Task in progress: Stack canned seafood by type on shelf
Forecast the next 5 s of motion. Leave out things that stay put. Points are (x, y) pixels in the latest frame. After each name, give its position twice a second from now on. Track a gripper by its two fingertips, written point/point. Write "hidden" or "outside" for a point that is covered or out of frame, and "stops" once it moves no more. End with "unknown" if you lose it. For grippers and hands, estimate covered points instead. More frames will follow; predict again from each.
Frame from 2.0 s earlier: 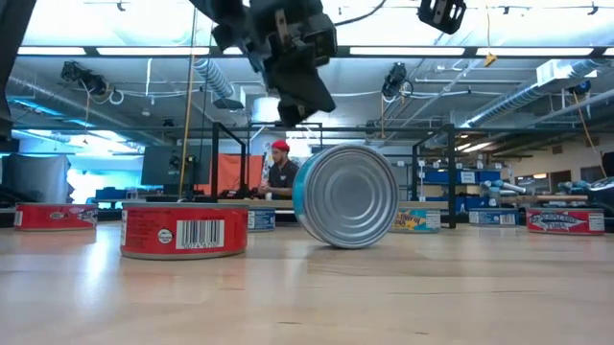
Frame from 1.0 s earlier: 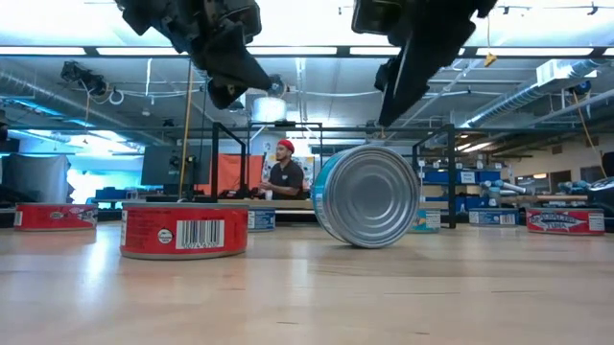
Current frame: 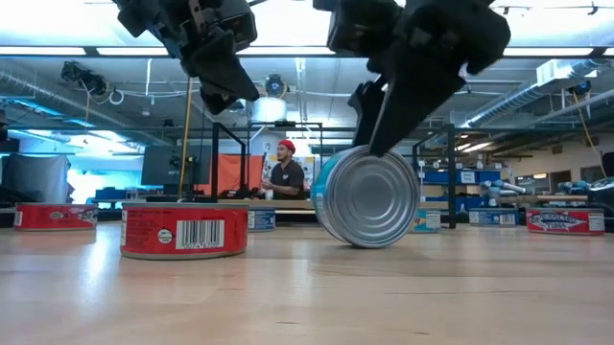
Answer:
teal tuna can: (366, 196) (369, 196) (381, 132) (367, 100) (359, 111) (302, 132) (280, 166) (277, 177) (275, 186) stops
robot's left gripper: (255, 97)/(255, 96) (251, 100)/(251, 99) (278, 72)/(278, 71) (302, 42)/(302, 42) (300, 44)/(300, 44) (283, 23)/(283, 23) (276, 25)/(276, 25) (276, 27)/(276, 27) stops
robot's right gripper: (378, 154)/(356, 165) (378, 165)/(365, 170) (389, 106)/(376, 113) (362, 76)/(360, 75) (357, 103)/(356, 98) (299, 125)/(300, 120) (276, 159)/(278, 153) (272, 164)/(277, 159) (280, 170)/(284, 168) (281, 169)/(281, 169) (292, 150)/(292, 150)

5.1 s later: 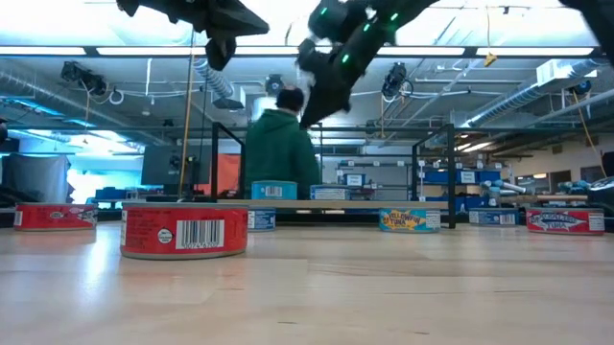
robot's left gripper: (268, 30)/(268, 29) (278, 76)/(278, 75) (286, 147)/(286, 146) (279, 181)/(279, 181) (278, 186)/(278, 186) (281, 185)/(281, 185) (276, 179)/(276, 179) (274, 189)/(274, 189) (281, 178)/(281, 178) (323, 139)/(323, 139) (369, 115)/(369, 115)
robot's right gripper: (302, 125)/(302, 125) (351, 83)/(351, 83) (374, 51)/(374, 52) (375, 52)/(375, 52) (377, 55)/(377, 55) (377, 55)/(377, 55) (376, 54)/(377, 54) (376, 54)/(377, 54) (375, 52)/(375, 52) (382, 43)/(382, 43) (382, 51)/(382, 52)

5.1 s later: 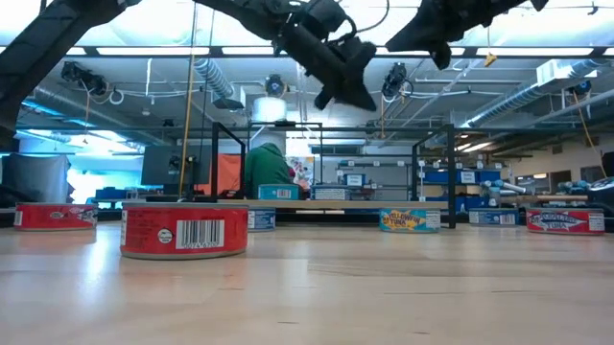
robot's left gripper: (378, 106)/(378, 106) (411, 84)/(411, 84) (433, 63)/(433, 63) (430, 58)/(430, 58) (396, 64)/(396, 64) (273, 64)/(273, 64) (206, 94)/(206, 94) (149, 149)/(149, 149) (84, 177)/(91, 179) (55, 195)/(60, 201) (37, 212)/(40, 216)
robot's right gripper: (388, 48)/(388, 48) (413, 29)/(413, 29) (425, 9)/(425, 9) (428, 3)/(428, 4) (444, 12)/(444, 12) (442, 21)/(442, 21) (442, 27)/(442, 27) (443, 28)/(442, 28) (434, 40)/(434, 40) stops

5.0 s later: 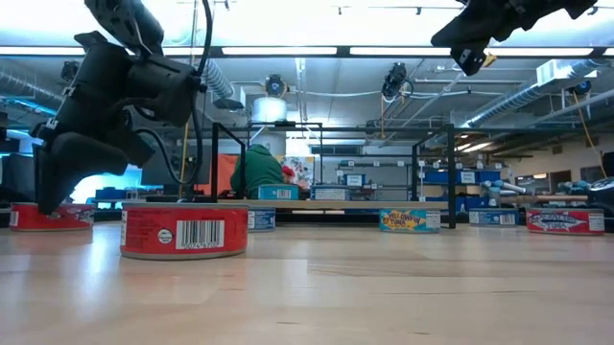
red tuna can: (52, 217) (77, 215) (122, 216) (167, 216) hidden hidden hidden hidden (219, 166) (324, 110) (398, 138)
robot's left gripper: (37, 212)/(40, 216) (82, 203)/(82, 203) (170, 141)/(170, 141) (208, 101)/(208, 96) (162, 160)/(154, 154) (161, 176)/(148, 172) (153, 212)/(135, 214) (146, 213)/(145, 213) (223, 119)/(223, 119) (333, 28)/(333, 28) (412, 97)/(412, 97)
robot's right gripper: (433, 41)/(433, 42) (432, 43)/(431, 44) (432, 42)/(432, 43) (433, 41)/(432, 43) (433, 42)/(432, 43) (432, 43)/(431, 44) (430, 46)/(430, 48) (429, 47)/(429, 49) (430, 46)/(430, 48) (435, 41)/(433, 47) (450, 60)/(444, 76)

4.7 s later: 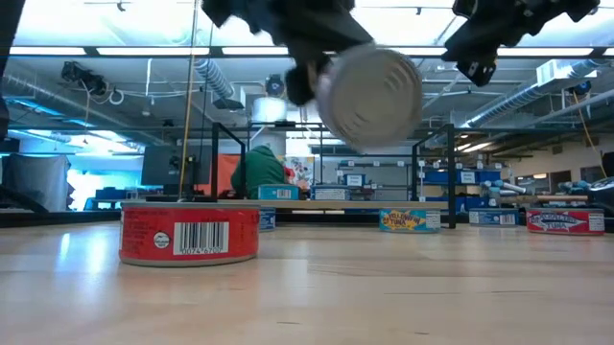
red tuna can: (368, 98) (418, 165) (429, 176) (439, 187) (445, 196) (432, 196) (422, 196) (424, 196) (417, 196) (383, 145) (371, 152)
robot's left gripper: (371, 46)/(371, 46) (414, 110)/(414, 110) (413, 145)/(413, 145) (414, 135)/(414, 135) (412, 103)/(412, 103) (377, 65)/(377, 65) (313, 48)/(313, 48) (300, 50)/(300, 50) (301, 53)/(301, 53) (310, 48)/(310, 48) (326, 64)/(326, 64)
robot's right gripper: (446, 47)/(442, 59) (449, 66)/(443, 84) (451, 76)/(446, 95) (453, 74)/(447, 94) (464, 67)/(455, 91) (450, 38)/(437, 67) (443, 78)/(423, 111) (453, 148)/(427, 166) (430, 157)/(416, 166) (396, 119)/(391, 117) (371, 142)/(369, 135)

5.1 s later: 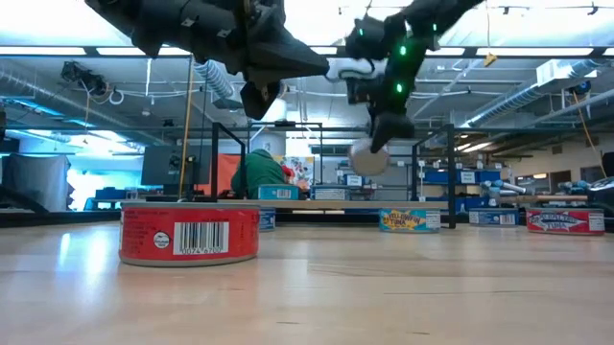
red tuna can: (369, 157) (381, 179) (376, 188) (373, 192) (373, 193) (378, 193) (386, 193) (395, 194) stops
robot's left gripper: (327, 67)/(327, 67) (327, 70)/(327, 70) (327, 69)/(327, 69) (327, 68)/(327, 68) (326, 68)/(326, 68) (325, 72)/(325, 72) (324, 73)/(324, 73) (325, 73)/(325, 73) (324, 69)/(324, 68) (317, 51)/(317, 50) (267, 54)/(267, 53)
robot's right gripper: (374, 152)/(372, 144) (386, 176)/(383, 168) (383, 181)/(381, 172) (377, 172)/(379, 170) (364, 177)/(364, 177) (382, 189)/(382, 189) (390, 184)/(390, 184) (380, 179)/(380, 179) (376, 187)/(377, 187) (352, 121)/(352, 121) (336, 63)/(336, 63)

